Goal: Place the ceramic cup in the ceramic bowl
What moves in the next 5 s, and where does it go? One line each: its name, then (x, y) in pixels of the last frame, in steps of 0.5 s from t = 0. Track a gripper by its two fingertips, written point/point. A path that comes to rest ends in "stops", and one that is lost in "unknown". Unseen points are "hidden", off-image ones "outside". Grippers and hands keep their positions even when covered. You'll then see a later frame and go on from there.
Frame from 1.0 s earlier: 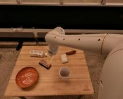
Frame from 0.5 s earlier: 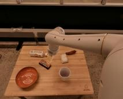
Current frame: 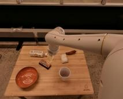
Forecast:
white ceramic cup: (65, 74) (65, 74) (65, 74) (65, 74) (65, 74) (65, 74) (65, 74) (65, 74) (64, 74) (61, 74) (51, 69)
robot's right gripper: (48, 63)/(54, 52) (48, 63)/(54, 52) (48, 63)/(54, 52) (48, 63)/(54, 51) (50, 70)/(56, 57) (54, 83)/(60, 69) (56, 88)/(62, 74) (56, 88)/(63, 75) (59, 84)/(62, 78) (59, 78)/(60, 77) (49, 74)/(49, 73)

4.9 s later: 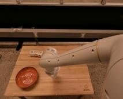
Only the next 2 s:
white ceramic cup: (54, 70) (40, 65) (30, 67) (27, 70) (26, 73)
robot's right gripper: (52, 75)/(52, 74) (40, 71)/(40, 70) (30, 74)/(29, 72) (28, 80)/(27, 71) (27, 85)/(24, 71)

